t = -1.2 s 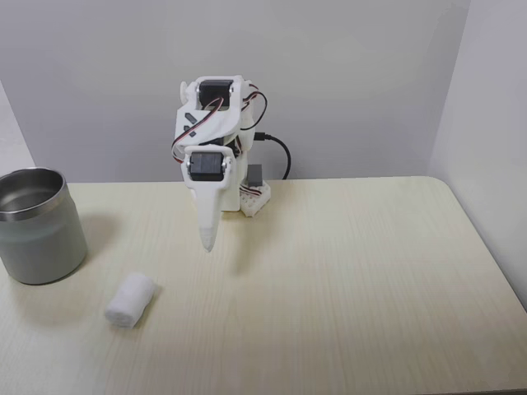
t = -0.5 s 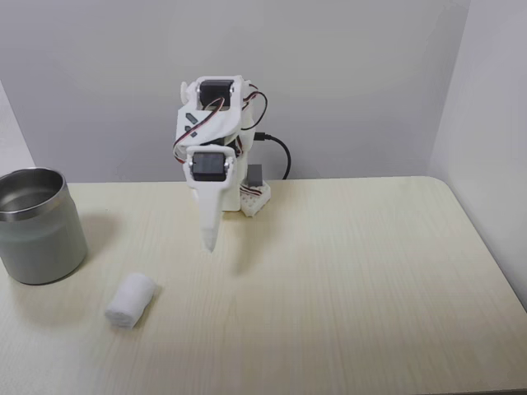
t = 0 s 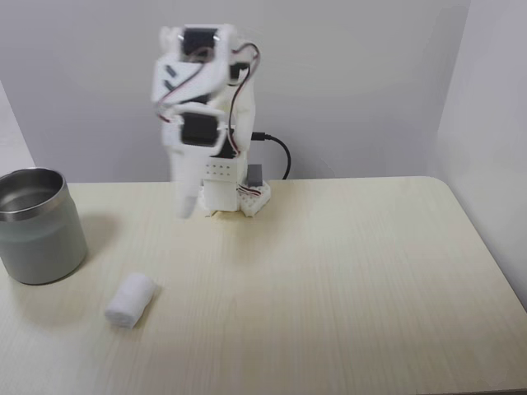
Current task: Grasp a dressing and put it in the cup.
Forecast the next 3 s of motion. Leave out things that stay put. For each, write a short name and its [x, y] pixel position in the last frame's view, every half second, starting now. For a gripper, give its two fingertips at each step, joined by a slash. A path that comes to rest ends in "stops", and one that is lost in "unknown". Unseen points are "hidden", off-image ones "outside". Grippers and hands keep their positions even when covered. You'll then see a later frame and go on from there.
white rolled gauze dressing: [130, 300] [130, 300] [130, 300] [112, 256] [63, 171] [21, 158] hidden
white robot gripper: [184, 217]/[186, 211] [143, 269]/[115, 249] [144, 306]/[116, 288] [134, 267]/[107, 250] [81, 185]/[66, 169] [38, 173]/[30, 156] [40, 193]/[29, 169]

